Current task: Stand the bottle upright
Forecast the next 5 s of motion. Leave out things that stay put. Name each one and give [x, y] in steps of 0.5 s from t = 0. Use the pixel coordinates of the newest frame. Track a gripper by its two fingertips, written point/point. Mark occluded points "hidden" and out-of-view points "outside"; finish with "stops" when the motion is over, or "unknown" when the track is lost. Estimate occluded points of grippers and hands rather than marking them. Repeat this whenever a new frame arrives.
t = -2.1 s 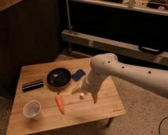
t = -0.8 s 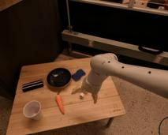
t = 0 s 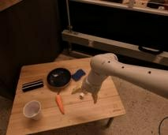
robot's right gripper: [92, 101]/[72, 94] [94, 98]/[74, 90] [90, 94]/[71, 87] [87, 96]/[68, 91] [85, 94]/[67, 91] [87, 96]/[69, 93] [88, 98]/[71, 93] [87, 98]/[71, 92] [88, 96]/[73, 90] [89, 94]/[74, 89] [89, 93]/[74, 87]

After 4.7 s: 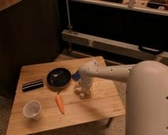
robot's right gripper: [89, 94]/[74, 88] [89, 94]/[74, 87] [89, 95]/[73, 89] [88, 96]/[73, 91] [86, 96]/[74, 92] [86, 96]/[74, 92] [86, 96]/[74, 92] [87, 95]/[76, 91] [87, 95]/[76, 90] [87, 95]/[76, 90] [85, 94]/[78, 91]

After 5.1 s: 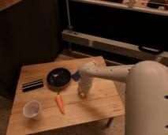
small clear bottle with white cap: [84, 90] [84, 89] [85, 87] [86, 84] [87, 81] [91, 82] [95, 86] [101, 93] [104, 99] [107, 103] [108, 107]
robot's right gripper: [85, 94]/[78, 91] [86, 94]/[78, 91] [86, 93]/[79, 89] [87, 89]/[80, 86] [88, 87]/[80, 84] [92, 88]/[83, 85] [99, 94]/[89, 91] [104, 101]/[93, 99] [108, 108]/[97, 105] [109, 111]/[98, 104] [109, 115]/[98, 106]

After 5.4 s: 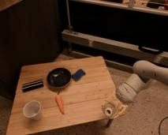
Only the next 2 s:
small clear bottle with white cap: [109, 110] [108, 112] [105, 110] [102, 108] [99, 108]
robot's right gripper: [111, 120]/[101, 109] [108, 121]/[99, 110] [106, 117]/[98, 107] [102, 116]/[95, 105] [100, 115]/[93, 105]

